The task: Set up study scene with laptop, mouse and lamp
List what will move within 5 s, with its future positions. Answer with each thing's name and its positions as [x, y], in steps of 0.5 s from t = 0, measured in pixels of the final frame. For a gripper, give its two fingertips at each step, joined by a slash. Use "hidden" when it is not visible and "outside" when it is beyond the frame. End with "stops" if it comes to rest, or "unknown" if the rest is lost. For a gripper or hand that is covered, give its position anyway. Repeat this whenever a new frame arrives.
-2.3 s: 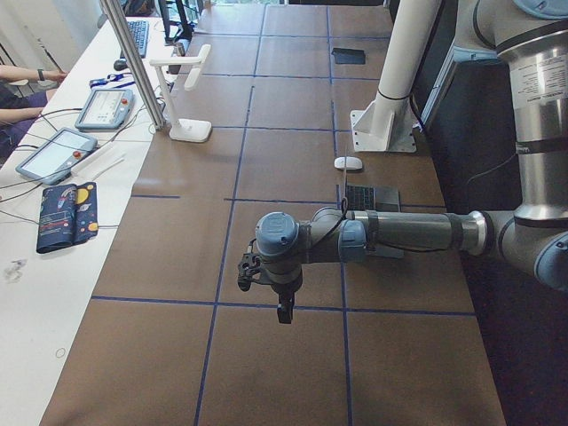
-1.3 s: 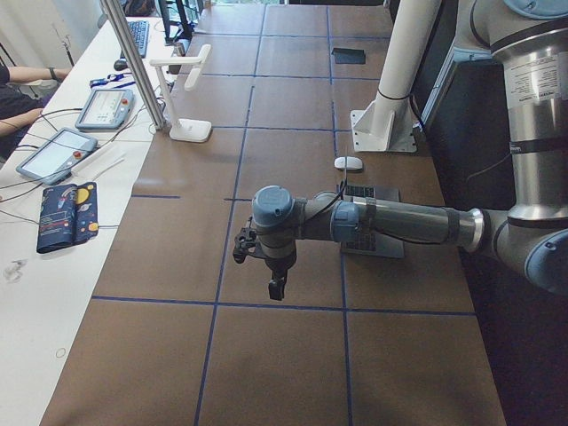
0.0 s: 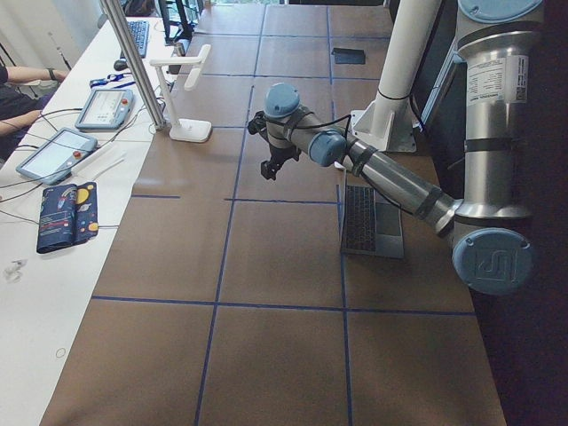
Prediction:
grey laptop: [367, 217] [367, 217] [367, 217] [367, 217] [367, 217] [365, 216] [357, 212] [348, 208] [333, 199] [305, 180] [276, 162]
robot's left gripper: [271, 183]/[292, 165] [298, 160]/[322, 148] [317, 167]/[343, 163] [325, 177]/[352, 175] [331, 184]/[356, 182] [335, 190]/[355, 188] [341, 184]/[343, 184] [334, 175]/[336, 175] [312, 167]/[314, 167] [282, 150]/[284, 150] [251, 123]/[253, 124]

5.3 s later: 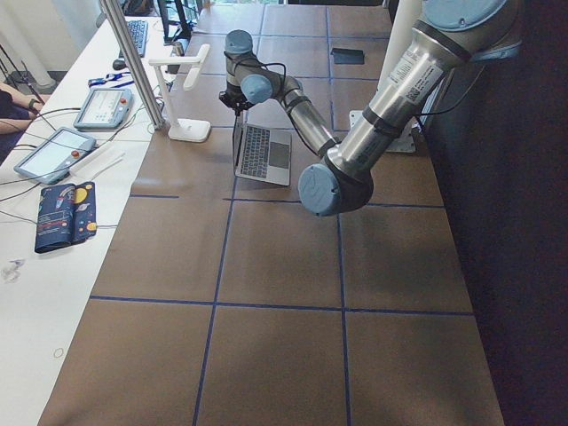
grey laptop: [259, 151] [251, 147] [242, 142] [237, 139] stops
robot's left gripper: [237, 114]/[238, 114] [220, 110]/[221, 110] [211, 109]/[221, 112] [205, 103]/[223, 109] [219, 122]/[243, 127] [237, 150]/[262, 150] [242, 186]/[268, 180] [267, 222]/[280, 204] [277, 230]/[284, 208] [278, 239]/[286, 217] [277, 242]/[285, 219]
robot's right gripper: [303, 3]/outside [303, 3]/outside [303, 3]/outside [303, 3]/outside [303, 2]/outside [300, 3]/outside [298, 10]/[293, 4] [298, 22]/[296, 16] [311, 36]/[311, 31] [329, 41]/[329, 36] [335, 45]/[334, 38]

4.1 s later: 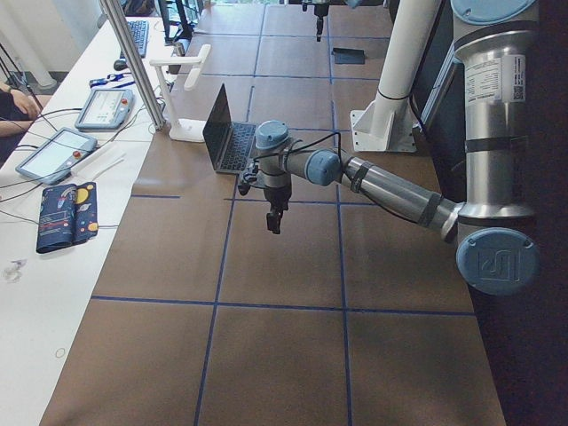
black mouse pad: [349, 56] [349, 56] [349, 56] [349, 56] [349, 56] [349, 57] [338, 64] [311, 79] [284, 94] [263, 104] [252, 107]
robot's right gripper: [316, 40]/[316, 34] [332, 40]/[332, 35] [336, 47]/[335, 40] [339, 50]/[338, 43] [340, 52]/[340, 49] [339, 51]/[339, 50] [330, 54]/[330, 54] [311, 65]/[311, 65] [283, 81]/[283, 81] [251, 95]/[251, 95] [239, 98]/[240, 97]

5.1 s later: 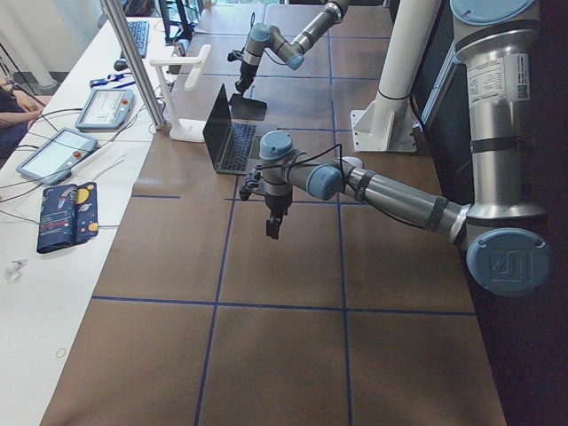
white computer mouse: [348, 163] hidden hidden hidden [348, 163] [348, 163] [348, 163] [346, 160] [344, 156] [341, 152] [318, 131]
robot's left gripper: [275, 236]/[283, 214] [262, 209]/[274, 189] [274, 180]/[284, 162] [301, 170]/[307, 154] [334, 168]/[335, 152] [347, 168]/[348, 152] [350, 169]/[351, 154] [352, 170]/[353, 156] [351, 167]/[351, 157] [343, 156]/[344, 145] [319, 133]/[321, 122]
robot's right gripper: [239, 99]/[241, 98] [247, 92]/[253, 84] [257, 65]/[259, 53] [270, 30]/[266, 20] [287, 2]/outside outside outside outside stops

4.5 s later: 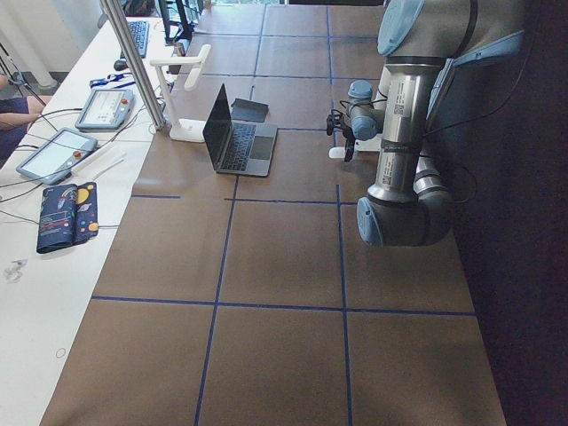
white computer mouse: [343, 153] [319, 132] [296, 111] [276, 98] [263, 98] [255, 99] [254, 101] stops
robot's left gripper: [344, 157]/[345, 147] [320, 134]/[322, 123] [299, 116]/[301, 106] [279, 104]/[280, 95] [262, 102]/[263, 93] [257, 109]/[259, 99] [257, 106]/[259, 93] [260, 97]/[262, 83] [269, 109]/[273, 95] [280, 129]/[288, 115] [280, 167]/[290, 152]

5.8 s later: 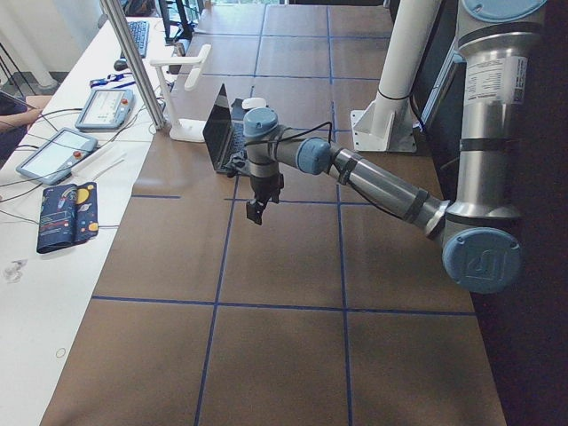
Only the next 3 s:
robot's left gripper: [255, 238]/[272, 217] [262, 283]/[275, 256] [276, 309]/[285, 279] [287, 319]/[294, 288] stops

